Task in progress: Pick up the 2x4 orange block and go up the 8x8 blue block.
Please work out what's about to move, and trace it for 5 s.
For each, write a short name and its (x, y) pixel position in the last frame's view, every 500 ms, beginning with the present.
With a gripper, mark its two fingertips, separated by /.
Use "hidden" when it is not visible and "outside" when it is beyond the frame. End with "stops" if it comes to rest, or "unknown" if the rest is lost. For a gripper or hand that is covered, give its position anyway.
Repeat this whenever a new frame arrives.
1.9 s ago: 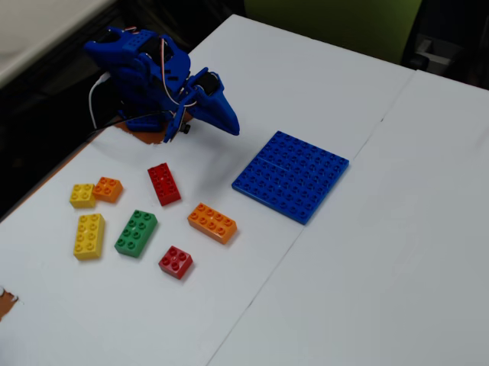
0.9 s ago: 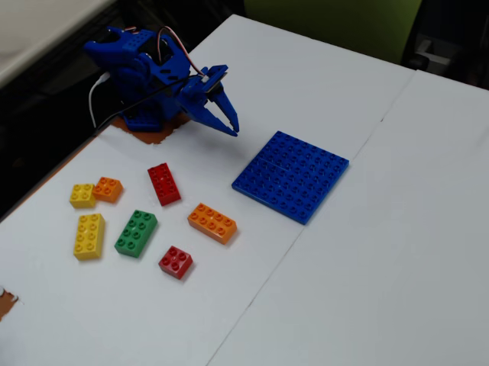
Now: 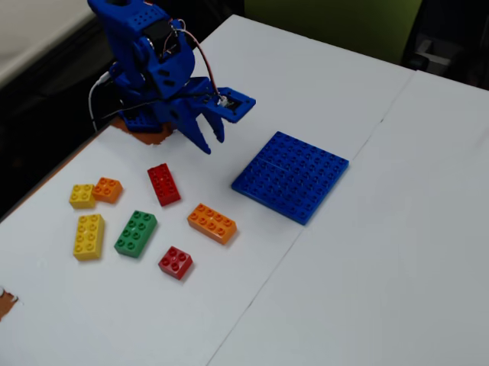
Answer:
orange 2x4 block: (212, 223) (212, 223) (212, 224) (211, 225) (210, 218) (219, 165) (246, 155) (273, 146) stops
blue robot gripper: (209, 153)/(222, 142) (188, 201)/(203, 180) (194, 221)/(210, 198) (199, 237)/(215, 215) (202, 227)/(216, 211) (209, 173)/(224, 156) (237, 164)/(252, 147) (266, 155)/(280, 138) (270, 154)/(285, 136) stops

